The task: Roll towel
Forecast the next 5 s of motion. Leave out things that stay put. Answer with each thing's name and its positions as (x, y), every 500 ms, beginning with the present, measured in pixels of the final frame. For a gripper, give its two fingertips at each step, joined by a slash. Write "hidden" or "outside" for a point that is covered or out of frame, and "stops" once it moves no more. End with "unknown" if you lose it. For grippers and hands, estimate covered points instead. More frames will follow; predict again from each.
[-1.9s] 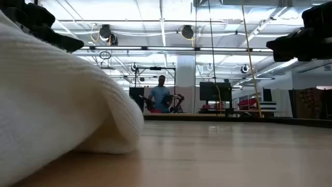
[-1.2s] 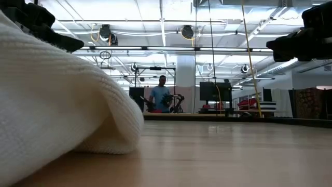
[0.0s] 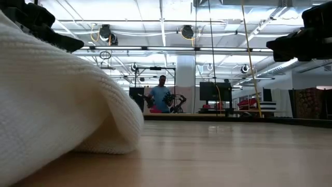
white towel: (57, 101) (57, 101) (57, 101) (57, 101) (57, 101) (57, 101) (57, 101) (57, 101) (57, 100) (109, 107) (130, 92)
robot's left gripper: (83, 47)/(82, 46) (83, 46)/(82, 45) (83, 8)/(82, 7) outside outside (103, 30)/(100, 24) (99, 69)/(94, 58) (111, 99)/(101, 93) (104, 122)/(93, 118) (134, 71)/(134, 70) outside
robot's right gripper: (267, 46)/(267, 46) (261, 48)/(261, 48) (259, 49)/(259, 49) (259, 49)/(259, 49) (259, 38)/(259, 38) outside (234, 50)/(234, 50) (222, 77)/(222, 77) (219, 85)/(219, 85) (207, 75)/(207, 75) (180, 40)/(180, 40)

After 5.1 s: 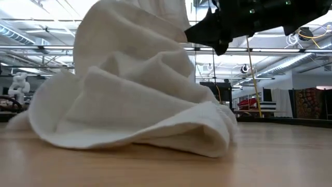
white towel: (132, 88) (134, 88) (136, 88) (140, 88) (144, 93) (146, 101) (149, 101) (151, 100) (150, 95) stops
robot's left gripper: outside outside outside outside (155, 6)/(155, 1) (150, 18)/(145, 8) (176, 45)/(177, 45) (194, 45)/(196, 43) (179, 19)/(179, 19) (173, 19)/(173, 19) (170, 24)/(170, 24)
robot's right gripper: (180, 37)/(180, 37) (200, 42)/(196, 40) (193, 56)/(188, 39) (186, 59)/(182, 50) (187, 44)/(187, 43) (202, 14)/(202, 14) (206, 21)/(206, 21) (207, 22)/(207, 22) (214, 40)/(214, 41) (224, 80)/(222, 84) (204, 96)/(205, 96)

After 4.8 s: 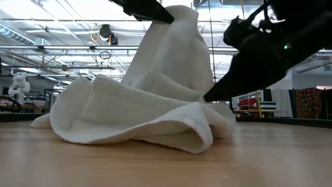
white towel: (148, 94) (148, 96) (153, 100) (155, 103) (156, 104) (163, 103) (187, 102) (210, 105) (219, 111) (224, 116) (224, 118)
robot's left gripper: (172, 21)/(172, 21) (169, 27)/(169, 27) (132, 65)/(132, 64) (74, 105)/(79, 108) (52, 116)/(50, 120) (64, 109)/(64, 109) (109, 36)/(109, 36) (122, 73)/(124, 72) (136, 117)/(136, 116) (129, 83)/(128, 82) (112, 121)/(111, 123)
robot's right gripper: (204, 98)/(207, 99) (209, 80)/(209, 80) (229, 51)/(229, 51) (239, 58)/(239, 58) (240, 59)/(240, 59) (243, 60)/(243, 60) (243, 14)/(243, 14) (241, 10)/(241, 10) (247, 18)/(247, 18) (273, 30)/(273, 30) (270, 38)/(270, 38)

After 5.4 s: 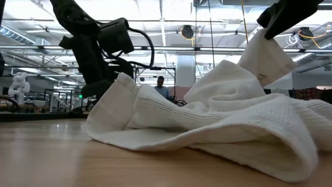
white towel: (224, 118) (195, 97) (159, 65) (195, 79) (190, 106) (192, 106) (188, 106) (188, 105) (188, 106) (182, 108) (172, 112)
robot's left gripper: (115, 123)/(115, 123) (136, 30)/(136, 30) outside outside (120, 2)/(120, 2) (119, 62)/(120, 62) (147, 31)/(150, 26) (164, 27)/(169, 16) (196, 48)/(200, 40) (189, 30)/(189, 30) (159, 50)/(159, 50)
robot's right gripper: (265, 38)/(265, 38) (234, 22)/(234, 22) outside outside (265, 20)/(265, 20) (243, 26)/(243, 26) (214, 22)/(214, 22) (202, 21)/(202, 21) (201, 20)/(201, 20) (207, 31)/(207, 30) (250, 92)/(248, 89)

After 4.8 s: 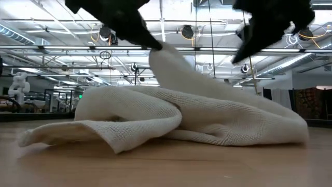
white towel: (174, 112) (169, 112) (156, 112) (156, 112) (153, 110) (143, 105) (149, 96) (168, 94) (175, 94) (177, 94) (177, 93)
robot's left gripper: (160, 48)/(160, 48) (144, 54)/(144, 54) (118, 62)/(118, 62) (120, 62)/(120, 62) (145, 44)/(144, 44) (137, 33)/(137, 33) (157, 15)/(157, 15) (136, 17)/(136, 17) (134, 48)/(129, 40) outside (212, 20)/(211, 19)
robot's right gripper: (237, 66)/(235, 66) (268, 114)/(264, 110) (266, 109)/(261, 107) (270, 122)/(265, 121) (270, 111)/(270, 111) (254, 67)/(254, 67) (251, 62)/(251, 62) (231, 26)/(231, 26) (228, 20)/(228, 20) (233, 12)/(233, 12) (228, 7)/(228, 7)

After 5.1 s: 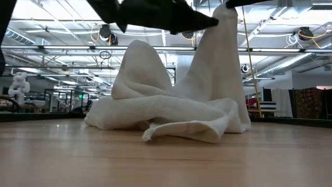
white towel: (177, 92) (179, 89) (180, 95) (181, 102) (181, 106) (177, 104) (174, 102) (171, 98) (169, 92) (186, 100) (186, 100)
robot's left gripper: (218, 25)/(218, 24) (218, 15)/(218, 15) (202, 22)/(194, 7) (180, 84)/(178, 77) (158, 103)/(154, 98) (150, 92)/(150, 92) (156, 82)/(154, 79) (145, 77)/(144, 76) (154, 52)/(154, 52) (146, 54)/(146, 54) (146, 55)/(145, 55)
robot's right gripper: (227, 7)/(227, 7) (228, 18)/(228, 18) (236, 27)/(236, 27) (240, 21)/(240, 21) (242, 24)/(242, 24) (245, 29)/(245, 29) (246, 30)/(246, 30) (245, 36)/(245, 36) (254, 43)/(253, 43) (314, 80)/(297, 81) outside

